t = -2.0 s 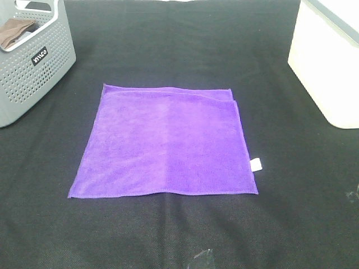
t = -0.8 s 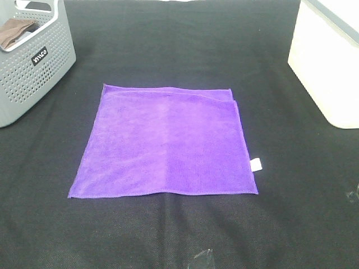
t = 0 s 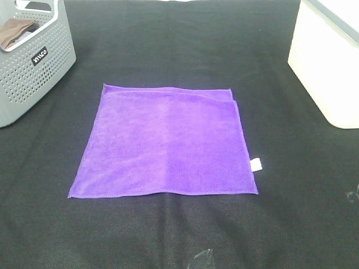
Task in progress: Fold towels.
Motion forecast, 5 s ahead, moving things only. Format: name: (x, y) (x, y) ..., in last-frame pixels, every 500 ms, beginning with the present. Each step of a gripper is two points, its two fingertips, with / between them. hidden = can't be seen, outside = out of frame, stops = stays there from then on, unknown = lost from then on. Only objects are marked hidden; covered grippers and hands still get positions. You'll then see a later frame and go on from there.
left gripper: outside outside outside outside outside outside outside (73, 158)/(39, 173) (88, 158)/(59, 176) stops
right gripper: outside outside outside outside outside (312, 91)/(355, 118) (300, 108)/(334, 136) (278, 138)/(305, 165) (261, 155)/(287, 179) (255, 153)/(281, 179) (252, 150)/(279, 178)

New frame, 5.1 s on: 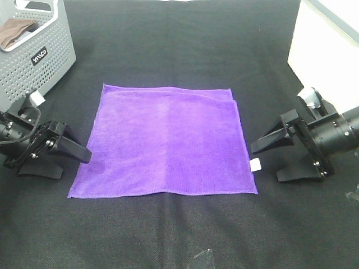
purple towel: (166, 143) (167, 143) (169, 143) (167, 145) (160, 145) (160, 125) (165, 117) (168, 117) stops
left gripper: (90, 159)/(61, 176) (109, 165)/(81, 177) (127, 176)/(105, 179) (113, 186)/(103, 186) (91, 180)/(84, 180) (100, 127)/(94, 128) (115, 104)/(109, 103) (123, 104)/(114, 104) (113, 105)/(91, 107) (102, 115)/(73, 120) (102, 111)/(72, 120)
right gripper: (252, 149)/(278, 178) (217, 154)/(245, 172) (214, 167)/(236, 171) (222, 180)/(234, 177) (225, 159)/(236, 158) (220, 110)/(229, 109) (220, 102)/(228, 100) (227, 104)/(234, 103) (221, 109)/(243, 113) (229, 99)/(261, 101) (236, 98)/(270, 101)

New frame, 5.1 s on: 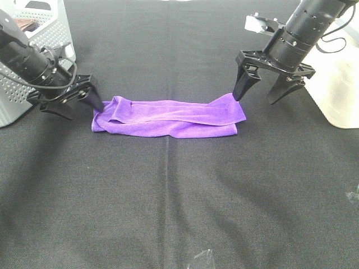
purple towel: (168, 118) (168, 118) (169, 118) (172, 118) (147, 114) (138, 114) (155, 118) (161, 118) stops
left gripper: (103, 109)/(73, 119) (117, 107)/(84, 118) (130, 106)/(95, 117) (133, 119)/(115, 122) (101, 110)/(93, 109) (107, 100)/(101, 99) (159, 104)/(145, 104) (178, 100)/(155, 101) (167, 87)/(141, 88) (179, 89)/(150, 91) (214, 102)/(183, 106)
right gripper: (236, 99)/(270, 103) (237, 100)/(271, 104) (237, 102)/(271, 106) (238, 105)/(273, 109) (239, 107)/(274, 111) (240, 106)/(275, 110) (241, 96)/(277, 100) (243, 85)/(279, 89) (242, 79)/(278, 85) (240, 76)/(276, 83) (238, 75)/(274, 83)

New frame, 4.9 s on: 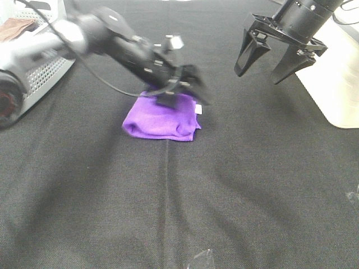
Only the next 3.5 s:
left gripper: (208, 103)/(175, 106) (223, 96)/(198, 101) (163, 53)/(130, 46) outside outside outside outside outside
right gripper: (238, 75)/(274, 83) (239, 73)/(275, 80) (253, 36)/(293, 43) outside outside outside outside outside

